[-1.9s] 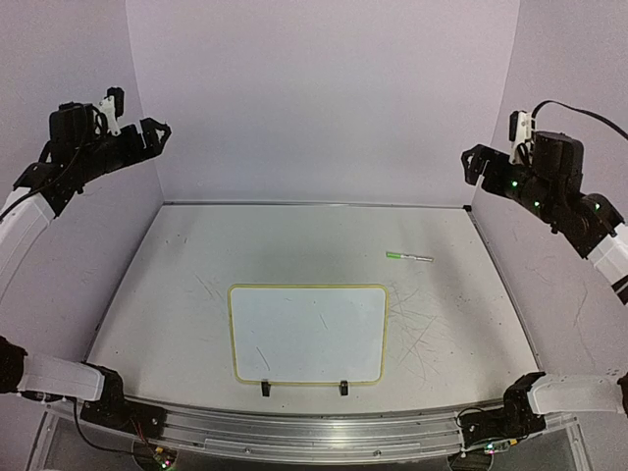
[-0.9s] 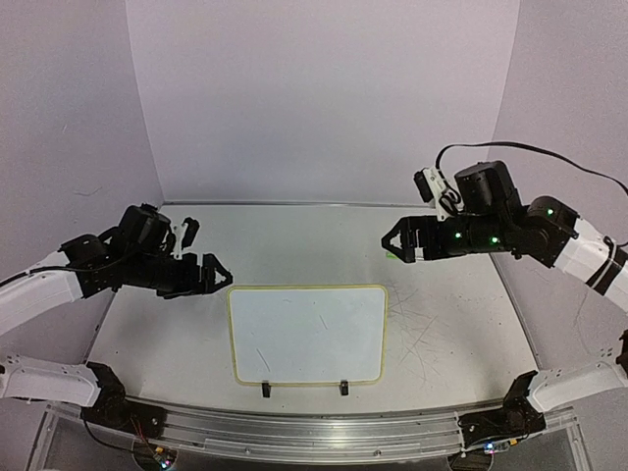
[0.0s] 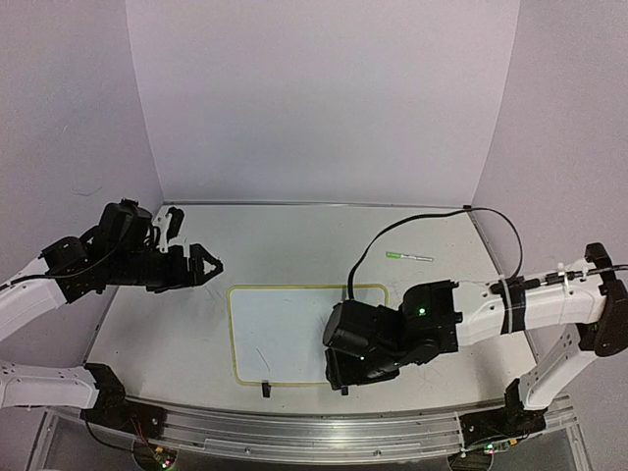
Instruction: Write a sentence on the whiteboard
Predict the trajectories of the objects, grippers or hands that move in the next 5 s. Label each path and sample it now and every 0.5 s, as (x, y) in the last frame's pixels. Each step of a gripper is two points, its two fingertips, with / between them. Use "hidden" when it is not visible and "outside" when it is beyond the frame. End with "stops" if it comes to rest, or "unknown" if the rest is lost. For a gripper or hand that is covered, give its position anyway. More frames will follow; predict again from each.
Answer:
yellow-framed whiteboard: (307, 334) (309, 333) (310, 333) (309, 332) (306, 325) (303, 309) (306, 277) (308, 257) (306, 250) stops
left gripper: (223, 268)/(219, 261) (227, 255)/(223, 249) (235, 252)/(232, 246) (237, 251)/(234, 244) (234, 246)/(230, 239) (234, 243)/(230, 236) (234, 240)/(230, 233) (234, 240)/(230, 233) (238, 243)/(234, 236) (243, 244)/(239, 237) (250, 244)/(246, 237)
right gripper: (330, 378)/(345, 371) (333, 390)/(353, 387) (332, 393)/(354, 392) (335, 389)/(350, 388) (339, 378)/(349, 377) (339, 360)/(347, 358) (335, 326)/(344, 325) (334, 304)/(343, 303) (336, 293)/(350, 292) (356, 276)/(371, 275) (349, 285)/(366, 283)

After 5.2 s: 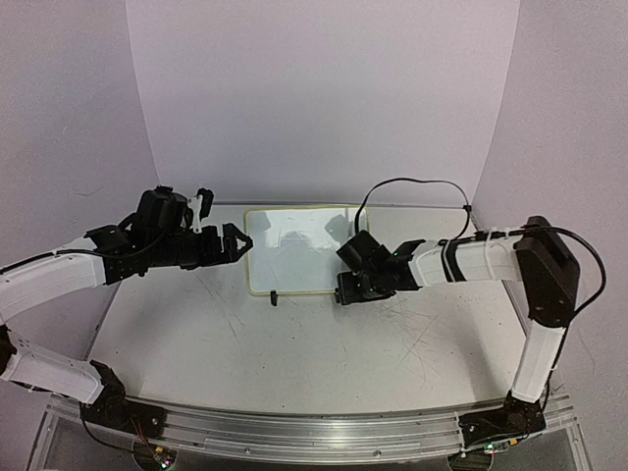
yellow-framed whiteboard: (306, 250) (306, 250) (308, 252) (322, 262) (327, 269) stops
left gripper: (253, 244)/(248, 237) (253, 244)/(248, 237) (249, 240)/(245, 233) (248, 238)/(244, 232) (250, 236)/(245, 229) (251, 234)/(247, 228) (252, 224)/(248, 218) (250, 206)/(246, 201) (248, 205)/(244, 200) (240, 200)/(236, 194) (228, 192)/(224, 188)
right gripper: (339, 295)/(357, 293) (331, 299)/(347, 297) (334, 299)/(345, 297) (351, 307)/(360, 306) (358, 314)/(367, 313) (358, 312)/(370, 310) (368, 272)/(379, 268) (418, 206)/(432, 210) (410, 233)/(431, 257) (417, 246)/(432, 265) (421, 254)/(431, 264)

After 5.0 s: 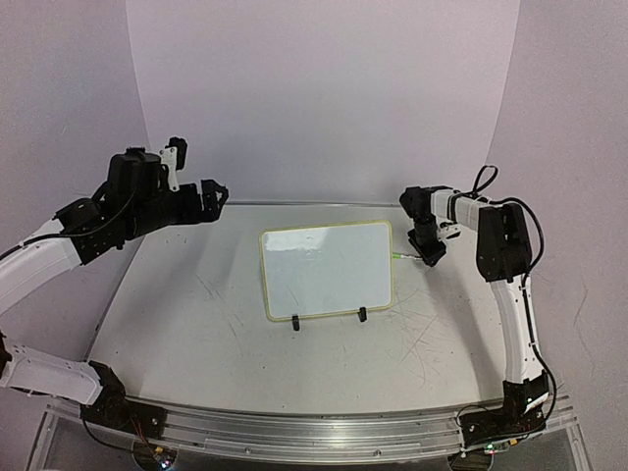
white marker pen: (410, 257) (414, 263) (436, 229) (430, 203) (390, 187) (377, 180) (366, 181) (341, 170) (328, 168) (329, 172) (330, 175)
green marker cap: (394, 255) (399, 267) (428, 240) (427, 221) (388, 210) (371, 203) (358, 204) (325, 198) (309, 194) (308, 197) (309, 200)
left gripper: (229, 192)/(225, 188) (224, 186)/(220, 181) (251, 169)/(247, 164) (305, 178)/(302, 172) (366, 208)/(362, 202) (374, 210)/(370, 205) (368, 211)/(365, 206) (335, 205)/(333, 200) (319, 201)/(317, 196) (318, 205)/(316, 200) (319, 208)/(317, 203)
right gripper: (421, 254)/(431, 264) (426, 255)/(432, 259) (444, 211)/(448, 214) (430, 174)/(433, 174) (390, 153)/(393, 149) (383, 146)/(386, 141) (375, 150)/(378, 144) (355, 181)/(360, 176) (348, 192)/(351, 187) (329, 193)/(334, 186) (319, 189)/(323, 182)

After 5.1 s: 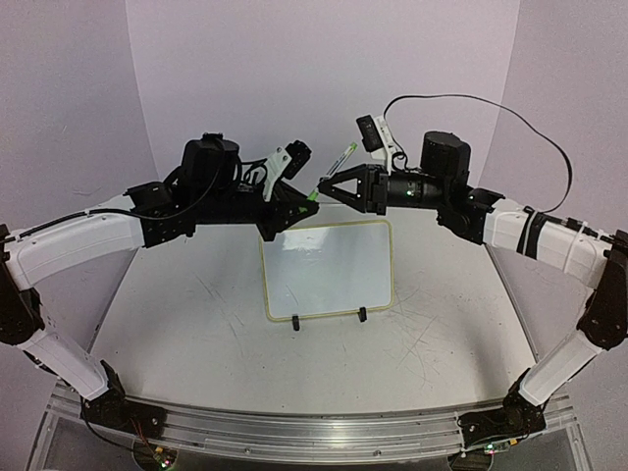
white marker pen: (330, 176) (330, 179) (329, 194) (325, 202) stops
green marker cap: (309, 200) (309, 204) (307, 215) (302, 223) stops
left gripper: (319, 208)/(317, 203) (319, 211)/(317, 207) (316, 225)/(314, 220) (310, 232)/(309, 227) (308, 235)/(307, 230) (307, 237)/(306, 232) (307, 235)/(306, 231) (308, 235)/(306, 231) (308, 235)/(306, 231) (309, 233)/(307, 228) (310, 231)/(308, 226)
right gripper: (318, 188)/(322, 182) (317, 188)/(321, 182) (314, 201)/(318, 192) (313, 207)/(314, 198) (313, 213)/(314, 203) (314, 218)/(314, 209) (314, 223)/(314, 216) (312, 219)/(312, 213) stops

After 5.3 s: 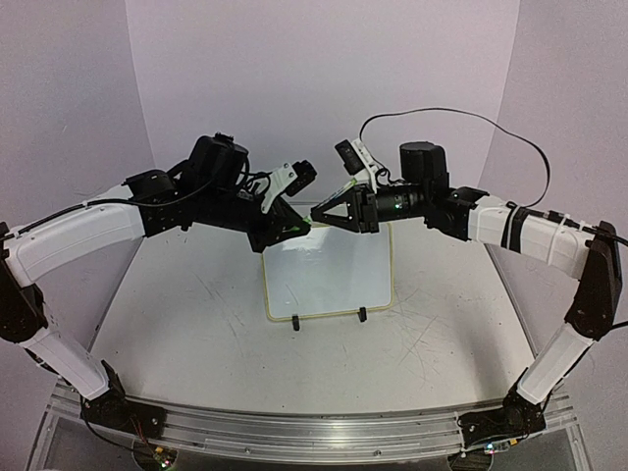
white marker pen: (325, 204) (374, 181) (413, 162) (406, 164) (408, 165) (408, 167) (407, 170) (407, 172) (412, 176) (405, 186) (371, 202)
green marker cap: (299, 225) (283, 229) (270, 233) hidden hidden hidden hidden hidden hidden (207, 307) (207, 307)
left gripper: (310, 230)/(309, 225) (293, 233)/(291, 229) (268, 241)/(265, 236) (215, 264)/(209, 260) (210, 304)/(203, 303) (210, 309)/(203, 308) (210, 312)/(203, 311) (214, 312)/(198, 310) (215, 278)/(198, 273) (214, 244)/(210, 235) (231, 244)/(227, 238)
right gripper: (311, 216)/(312, 210) (360, 190)/(361, 184) (397, 170)/(399, 164) (389, 171)/(392, 166) (391, 174)/(394, 168) (391, 176)/(394, 170) (390, 178)/(393, 172) (390, 180)/(393, 174) (396, 184)/(399, 179) (390, 195)/(392, 190) (354, 211)/(357, 205)

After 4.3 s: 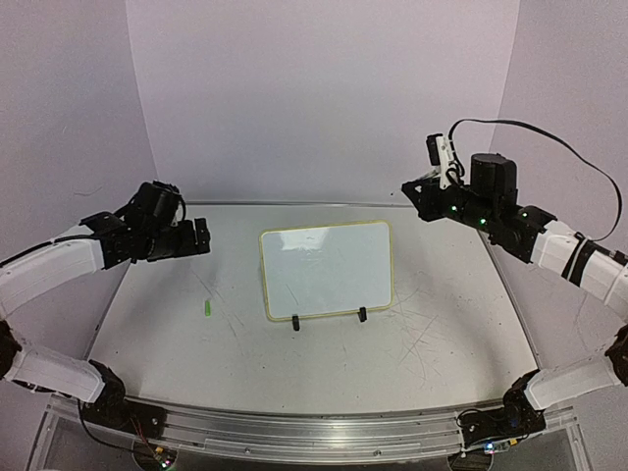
white marker pen: (417, 181) (382, 197) (337, 213) (299, 226) (297, 229) (295, 231) (292, 239) (292, 244) stops
left gripper: (209, 243)/(205, 235) (225, 244)/(221, 237) (247, 255)/(243, 249) (266, 268)/(263, 262) (270, 272)/(267, 266) stops
right gripper: (401, 189)/(404, 184) (366, 206)/(369, 200) (320, 223)/(323, 217) (282, 236)/(285, 231) (279, 237)/(282, 232) (276, 238)/(280, 233) (274, 243)/(278, 238) stops

